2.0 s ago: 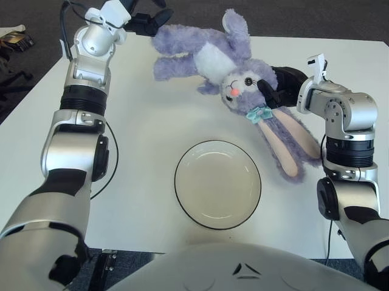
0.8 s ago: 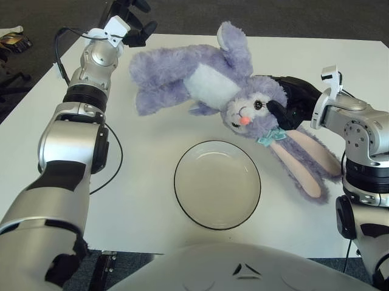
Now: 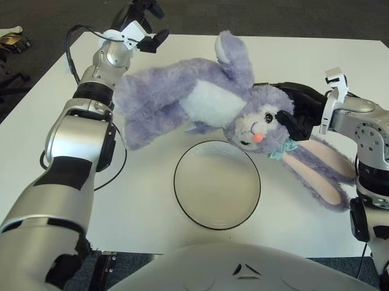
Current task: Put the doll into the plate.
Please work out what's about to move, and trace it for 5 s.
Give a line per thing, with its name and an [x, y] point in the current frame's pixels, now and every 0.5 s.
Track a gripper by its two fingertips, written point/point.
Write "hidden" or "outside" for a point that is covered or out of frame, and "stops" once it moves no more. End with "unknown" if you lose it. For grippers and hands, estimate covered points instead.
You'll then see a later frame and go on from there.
purple plush bunny doll: [224, 109] [224, 125] [224, 140] [225, 152] [223, 156] [218, 161] [216, 174] stops
left gripper: [168, 31]/[162, 16] [172, 33]/[166, 18] [175, 34]/[170, 19] [178, 35]/[173, 19] [178, 35]/[173, 19] [179, 35]/[174, 18] [179, 36]/[174, 18] [180, 37]/[175, 18] [181, 37]/[175, 19] [181, 38]/[174, 21] [180, 39]/[174, 24]
right gripper: [277, 115]/[253, 87] [278, 127]/[250, 96] [280, 139]/[246, 104] [281, 147]/[246, 111] [278, 149]/[246, 116] [275, 152]/[243, 121] [275, 155]/[239, 124] [277, 153]/[238, 118] [280, 143]/[242, 108] [284, 120]/[255, 93] [288, 98]/[269, 77]

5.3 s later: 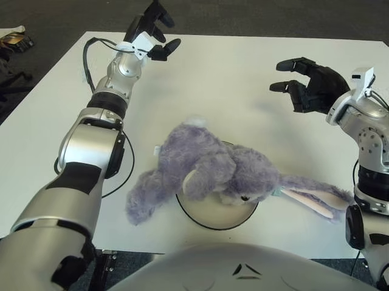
left gripper: [180, 40]/[173, 25] [174, 43]/[169, 31] [159, 56]/[158, 45] [148, 76]/[148, 65] [141, 84]/[143, 73] [140, 83]/[143, 73] [144, 87]/[149, 78] [148, 89]/[154, 80] [153, 95]/[159, 87] stops
right gripper: [290, 85]/[277, 67] [287, 77]/[282, 62] [290, 75]/[289, 67] [296, 79]/[291, 75] [298, 86]/[290, 81] [303, 90]/[294, 87] [298, 99]/[290, 95] [279, 110]/[277, 106] [283, 108]/[280, 105] [278, 109]/[277, 105] [274, 111]/[274, 105]

